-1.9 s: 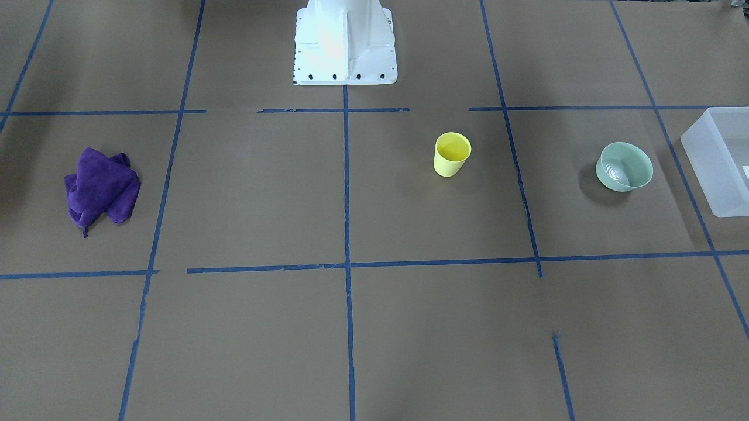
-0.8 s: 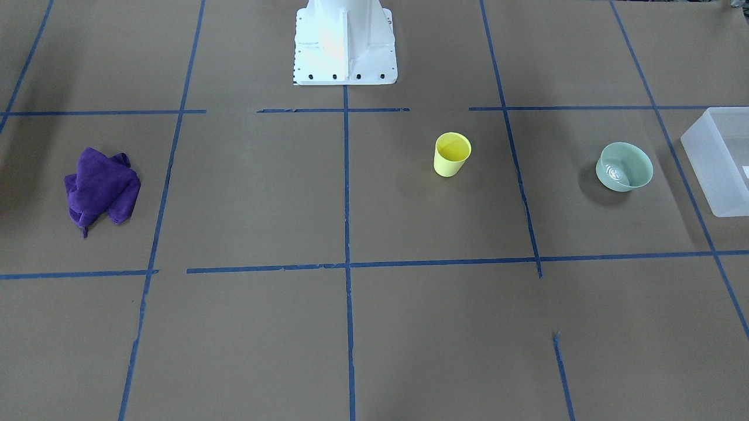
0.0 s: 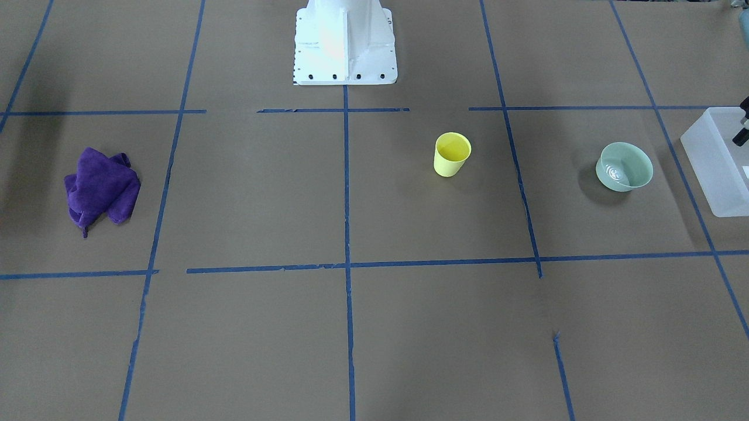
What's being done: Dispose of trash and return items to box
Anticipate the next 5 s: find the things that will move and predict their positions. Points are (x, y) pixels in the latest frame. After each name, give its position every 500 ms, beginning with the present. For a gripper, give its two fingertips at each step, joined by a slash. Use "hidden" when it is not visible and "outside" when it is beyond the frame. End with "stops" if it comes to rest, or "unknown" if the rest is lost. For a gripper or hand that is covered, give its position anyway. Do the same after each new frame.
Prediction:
robot's left gripper: outside/(738, 147) (657, 165)/(612, 147) (542, 151)/(505, 145) (486, 147)/(457, 149) (471, 149)/(459, 150) (513, 160)/(511, 160) (686, 158)/(684, 158) outside outside outside (745, 136)/(743, 135)

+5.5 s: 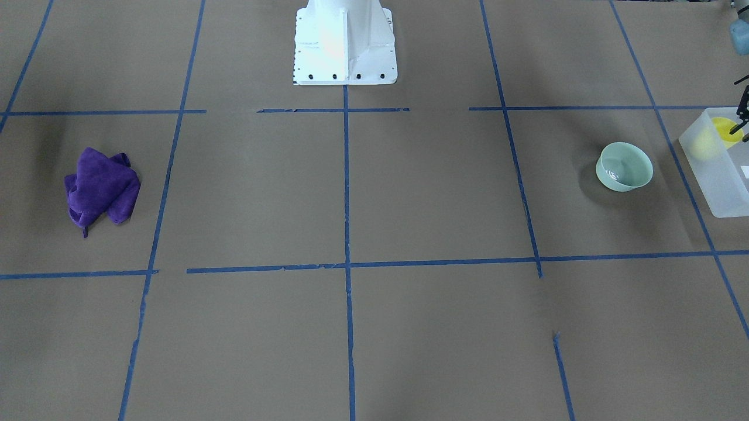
purple cloth: (102, 188) (102, 188) (102, 188) (103, 189) (105, 191) (66, 195) hidden hidden hidden hidden hidden
robot's left gripper: (741, 139)/(731, 133) outside/(729, 131) outside outside outside outside outside outside outside/(738, 179) outside/(711, 169) (692, 185)/(653, 177)
robot's right gripper: outside (2, 160)/outside (89, 169)/(40, 183) (98, 187)/(54, 199) (99, 192)/(84, 196) (75, 188)/(71, 190) outside outside outside outside (42, 145)/outside

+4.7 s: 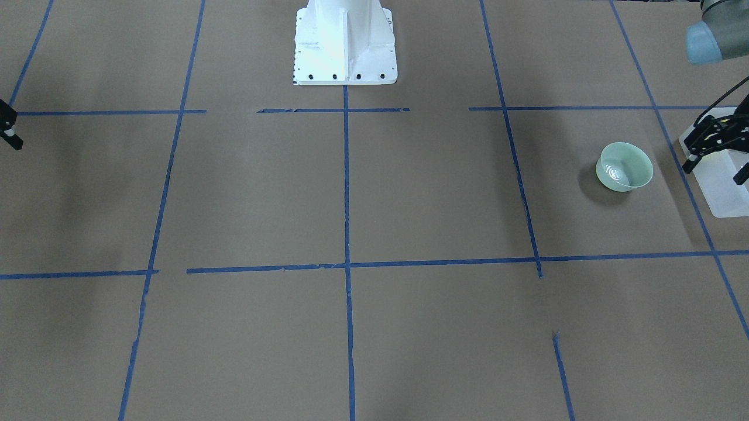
robot's left gripper: (737, 183)/(689, 172) (679, 182)/(645, 175) (659, 176)/(645, 173) (644, 173)/(643, 173) (664, 161)/(663, 161) outside outside outside outside outside outside
robot's right gripper: (17, 149)/outside (44, 145)/outside stops

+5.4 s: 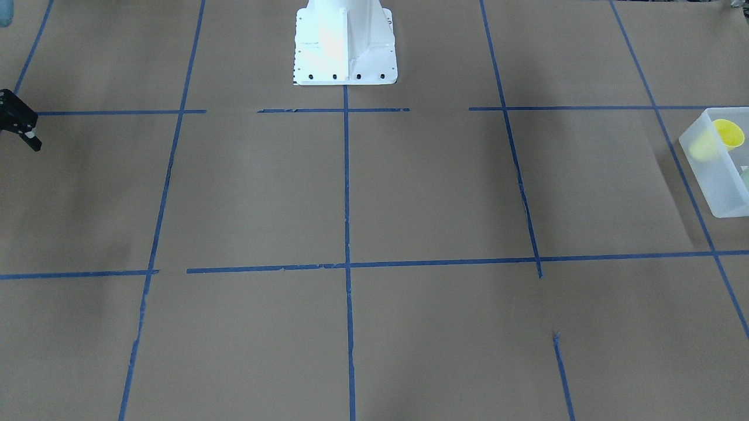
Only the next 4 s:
robot's right gripper: (39, 150)/outside (33, 148)/outside outside outside stops

